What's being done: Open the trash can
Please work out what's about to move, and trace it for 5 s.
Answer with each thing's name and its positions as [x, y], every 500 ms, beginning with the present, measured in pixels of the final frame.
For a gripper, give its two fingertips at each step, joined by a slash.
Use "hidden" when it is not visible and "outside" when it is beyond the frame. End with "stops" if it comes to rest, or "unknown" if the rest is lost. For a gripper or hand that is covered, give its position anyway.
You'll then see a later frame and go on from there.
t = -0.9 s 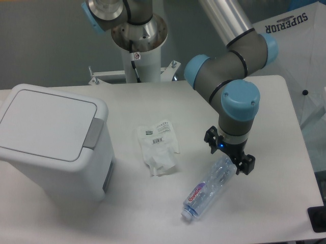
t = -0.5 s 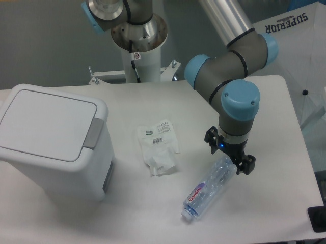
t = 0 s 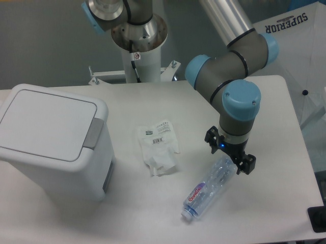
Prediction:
gripper: [240, 171]/[216, 152] [238, 173]/[211, 158] [231, 173]/[202, 162] [206, 165]/[173, 156] [165, 162]/[128, 149] [138, 151]/[102, 136] [136, 152]/[101, 137] [136, 153]/[101, 137] [135, 153]/[100, 138] [130, 151]/[96, 136] [127, 155]/[93, 139]

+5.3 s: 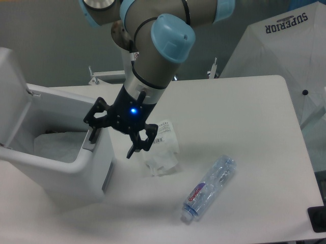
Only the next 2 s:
gripper: [127, 155]/[93, 139] [134, 157]/[98, 140] [188, 171]/[149, 160] [217, 181]/[183, 173] [226, 176]/[194, 165]

